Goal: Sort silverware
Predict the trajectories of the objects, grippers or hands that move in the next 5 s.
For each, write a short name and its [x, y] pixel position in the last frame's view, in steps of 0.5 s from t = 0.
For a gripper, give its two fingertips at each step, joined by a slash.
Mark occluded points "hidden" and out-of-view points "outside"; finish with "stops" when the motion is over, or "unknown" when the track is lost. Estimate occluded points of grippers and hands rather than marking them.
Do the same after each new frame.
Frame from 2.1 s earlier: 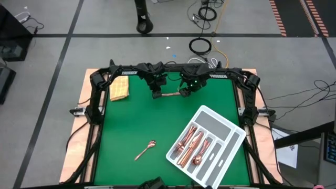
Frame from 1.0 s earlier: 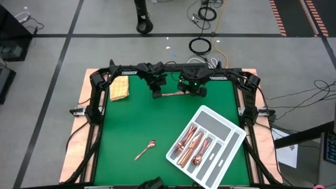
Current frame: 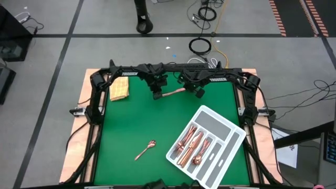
copper knife: [173, 92] [174, 94] [175, 95] [174, 96] [174, 97] [173, 102] [170, 110] stops
robot's left gripper: [160, 97]/[160, 97] [163, 101]/[163, 101] [163, 102]/[163, 102] [162, 110]/[162, 110] [161, 111]/[161, 111] [161, 112]/[161, 112] [153, 118]/[153, 118] stops
robot's right gripper: [186, 90]/[187, 90] [183, 87]/[183, 87] [186, 85]/[187, 85] [194, 88]/[197, 82] [185, 92]/[187, 86] [189, 87]/[191, 81] [190, 85]/[192, 79] [180, 95]/[181, 90] [181, 103]/[183, 99] [179, 107]/[181, 103] [178, 109]/[180, 105]

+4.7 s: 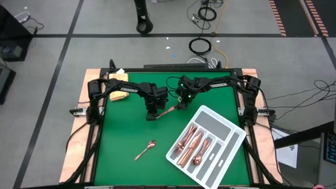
robot's left gripper: [154, 118]/[154, 118] [154, 118]/[154, 118] [154, 118]/[154, 118] [154, 118]/[154, 118] [155, 118]/[155, 118] [155, 118]/[155, 118] [156, 115]/[156, 115] [154, 109]/[154, 109] [152, 111]/[152, 111] stops
robot's right gripper: [177, 111]/[180, 107] [179, 102]/[182, 98] [179, 106]/[181, 103] [181, 110]/[183, 106] [185, 111]/[186, 107] [185, 108]/[185, 108] [185, 108]/[185, 108] [184, 104]/[184, 104] stops

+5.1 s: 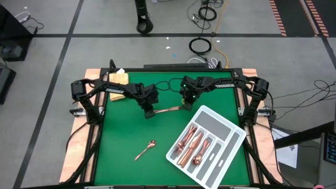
copper knife: [168, 110] [167, 108] [167, 108] [168, 108] [168, 107] [168, 104] [169, 103] [169, 103] [170, 104] [171, 104] [173, 98]
robot's left gripper: [152, 113]/[152, 113] [151, 115]/[151, 115] [151, 115]/[151, 115] [152, 114]/[152, 114] [153, 114]/[153, 114] [154, 113]/[154, 113] [158, 100]/[159, 101] [161, 96]/[162, 102] [162, 103]/[162, 106] stops
robot's right gripper: [184, 104]/[184, 104] [181, 102]/[184, 98] [181, 106]/[184, 102] [185, 111]/[186, 105] [184, 106]/[184, 106] [184, 106]/[184, 106] [185, 106]/[185, 106] [185, 108]/[185, 108] [185, 108]/[185, 108] [184, 106]/[184, 105] [186, 94]/[188, 91]

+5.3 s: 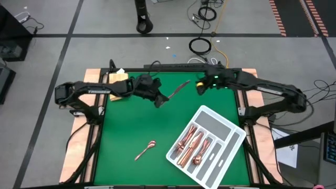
copper knife: [175, 92] [181, 112] [187, 132] [192, 148] stops
robot's left gripper: [168, 100]/[168, 100] [178, 122]/[179, 123] [190, 143]/[191, 144] [186, 155]/[186, 155] [185, 154]/[186, 154] [186, 150]/[188, 151] [187, 145]/[191, 148] [157, 146]/[161, 151] [147, 147]/[151, 151] [144, 146]/[147, 149] [154, 145]/[154, 145]
robot's right gripper: [194, 83]/[197, 80] [208, 77]/[211, 74] [211, 78]/[214, 76] [211, 79]/[214, 76] [211, 79]/[214, 76] [211, 80]/[214, 77] [212, 81]/[215, 78] [213, 82]/[215, 78] [213, 83]/[216, 79] [214, 83]/[217, 80] [214, 90]/[216, 86]

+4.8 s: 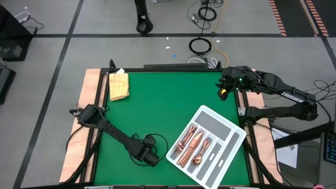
copper spoon: hidden hidden hidden [191, 113] [194, 115] [199, 118] [204, 129] [206, 142] hidden hidden hidden
robot's left gripper: [146, 148]/[146, 148] [169, 127]/[169, 127] [187, 113]/[187, 113] [195, 112]/[195, 112] [198, 111]/[198, 111] [195, 115]/[196, 117] [170, 120]/[172, 124] [153, 103]/[155, 106] [142, 99]/[145, 103] stops
robot's right gripper: [215, 84]/[217, 81] [209, 97]/[209, 93] [200, 106]/[198, 101] [193, 110]/[191, 105] [190, 108]/[190, 107] [193, 112]/[193, 112] [208, 131]/[208, 131] [200, 145]/[200, 145] [200, 153]/[200, 153] [200, 166]/[200, 166] [198, 166]/[196, 165]

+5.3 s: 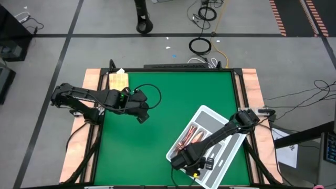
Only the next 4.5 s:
robot's left gripper: [142, 101]/[144, 105] [142, 101]/[144, 105] [153, 90]/[155, 94] [139, 73]/[140, 78] [107, 77]/[107, 81] [109, 99]/[107, 103] [125, 113]/[123, 117] [129, 114]/[128, 118] [131, 110]/[131, 114] [132, 113]/[131, 117]
robot's right gripper: [199, 166]/[194, 165] [202, 161]/[197, 159] [207, 147]/[202, 143] [266, 102]/[262, 95] [286, 108]/[280, 102] [251, 124]/[246, 118] [232, 132]/[228, 127] [225, 136]/[221, 131] stops

